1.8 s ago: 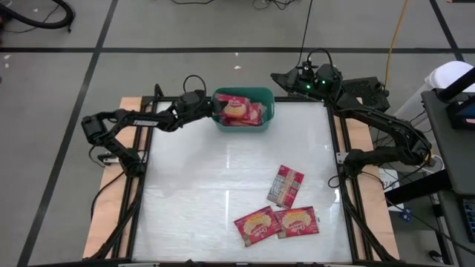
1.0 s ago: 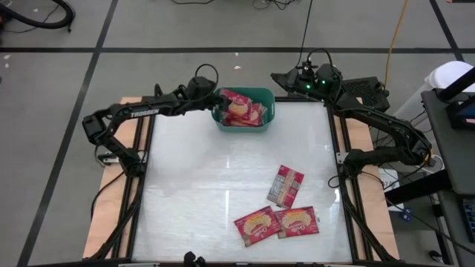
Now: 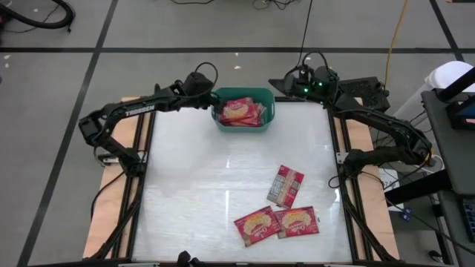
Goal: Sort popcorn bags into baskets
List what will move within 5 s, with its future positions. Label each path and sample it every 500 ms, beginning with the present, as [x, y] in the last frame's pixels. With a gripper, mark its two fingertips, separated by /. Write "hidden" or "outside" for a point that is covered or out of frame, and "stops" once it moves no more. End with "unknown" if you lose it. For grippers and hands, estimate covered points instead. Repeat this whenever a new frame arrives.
robot's left gripper: [217, 100]/[227, 104] [215, 108]/[221, 111] [221, 138]/[223, 141] [227, 155]/[229, 158] [229, 170]/[232, 174] [228, 177]/[231, 180] [229, 175]/[232, 178] [230, 170]/[233, 173] stops
robot's right gripper: [269, 80]/[271, 83] [261, 106]/[264, 107] [276, 156]/[282, 155] [289, 176]/[291, 168] [281, 198]/[277, 187] [275, 206]/[269, 195] [271, 202]/[268, 194] [268, 197]/[268, 197] [272, 184]/[272, 183] [276, 198]/[273, 188] [265, 202]/[261, 191]

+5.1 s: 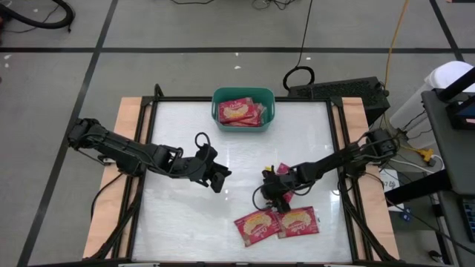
red popcorn bag: [283, 184] [282, 183] [282, 180] [281, 176] [275, 168] [273, 162] [275, 159] [261, 145] [252, 129] [249, 131] [243, 124]
robot's left gripper: [228, 169]/[232, 172] [227, 169]/[230, 173] [227, 169]/[230, 173] [242, 173]/[245, 177] [255, 173]/[264, 182] [262, 163]/[270, 169] [269, 162]/[270, 162] [252, 148]/[253, 149] [238, 134]/[239, 135] [237, 134]/[237, 136] [236, 129]/[236, 131]
robot's right gripper: [265, 203]/[261, 192] [265, 199]/[263, 195] [264, 195]/[264, 195] [259, 181]/[259, 181] [259, 164]/[259, 164] [258, 154]/[258, 154] [258, 151]/[258, 151] [272, 139]/[272, 137] [278, 134]/[278, 136] [272, 128]/[272, 134] [255, 115]/[253, 124]

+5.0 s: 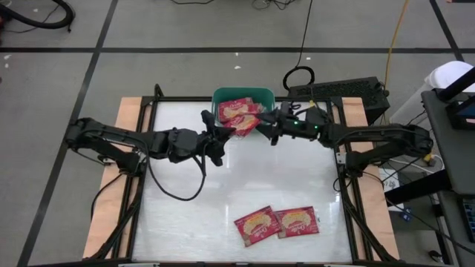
red popcorn bag: [243, 124] [250, 108] [256, 92] [264, 81] [270, 78] [269, 80] [265, 82] [248, 85] [236, 90] [237, 94] [240, 103]
robot's left gripper: [236, 129]/[236, 131] [237, 129]/[238, 131] [228, 110]/[238, 122] [224, 94]/[229, 96] [243, 93]/[244, 96] [250, 92]/[251, 94] [246, 84]/[246, 84] [230, 84]/[230, 84] [220, 89]/[220, 89] [221, 95]/[221, 95] [228, 101]/[228, 101]
robot's right gripper: [255, 115]/[253, 124] [249, 118]/[249, 118] [260, 91]/[260, 91] [270, 80]/[270, 80] [278, 80]/[278, 79] [274, 83]/[274, 83] [270, 89]/[270, 88] [271, 104]/[272, 103] [278, 99]/[281, 98] [281, 96]/[283, 95] [282, 97]/[284, 96]

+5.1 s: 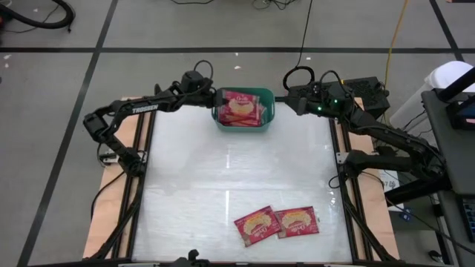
red popcorn bag: [258, 226] [258, 226] [258, 226] [258, 226] [258, 226] [258, 226] [257, 227] [256, 228] [255, 229] [248, 225] [244, 219]
robot's left gripper: [228, 102]/[228, 102] [222, 103]/[226, 103] [216, 101]/[221, 102] [222, 132]/[225, 134] [218, 160]/[221, 164] [211, 182]/[215, 188] [214, 196]/[217, 202] [215, 199]/[219, 205] [216, 196]/[219, 202] [223, 189]/[226, 195] [238, 190]/[243, 202]
robot's right gripper: [282, 98]/[284, 97] [281, 101]/[283, 100] [280, 107]/[282, 105] [280, 121]/[282, 119] [279, 142]/[282, 142] [279, 178]/[282, 177] [275, 210]/[279, 206] [269, 213]/[274, 207] [267, 214]/[269, 212] [253, 209]/[253, 209] [250, 197]/[250, 197]

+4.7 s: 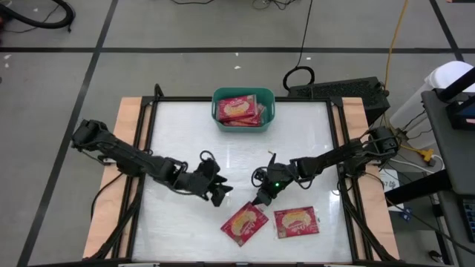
red popcorn bag: [245, 223] [244, 217] [243, 211] [242, 199] [238, 158] [227, 108] [237, 97] [242, 98] [240, 94] [238, 90] [237, 87]
robot's left gripper: [227, 181]/[232, 189] [240, 190]/[245, 201] [248, 197]/[248, 198] [248, 192]/[248, 192] [238, 145]/[238, 145] [213, 93]/[213, 93] [224, 88]/[224, 88] [227, 90]/[227, 90] [224, 88]/[226, 92] [201, 102]/[208, 106] [200, 123]/[206, 125]
robot's right gripper: [252, 204]/[252, 204] [249, 194]/[249, 194] [249, 191]/[249, 191] [255, 176]/[256, 175] [267, 139]/[267, 137] [260, 124]/[258, 120] [258, 117]/[257, 111] [256, 112]/[256, 109] [260, 98]/[260, 98] [262, 76]/[262, 76] [251, 78]/[251, 78]

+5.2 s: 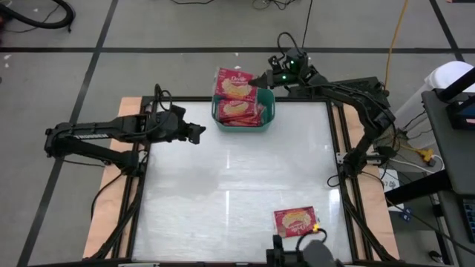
red popcorn bag: [236, 85] [237, 95] [238, 102] stops
robot's left gripper: [201, 126]/[206, 128] [201, 127]/[206, 129] [204, 128]/[209, 130] [209, 126]/[214, 127] [211, 126]/[215, 127] [211, 133]/[214, 136] [208, 148]/[211, 153] [198, 162]/[200, 168] [197, 165]/[200, 170] [200, 171]/[205, 176] [222, 181]/[226, 184]
robot's right gripper: [249, 82]/[249, 82] [245, 94]/[245, 95] [246, 97]/[247, 97] [246, 96]/[247, 96] [253, 94]/[255, 95] [269, 129]/[272, 129] [285, 188]/[290, 187] [300, 218]/[305, 216] [316, 217]/[320, 211] [313, 214]/[316, 202] [313, 210]/[314, 206]

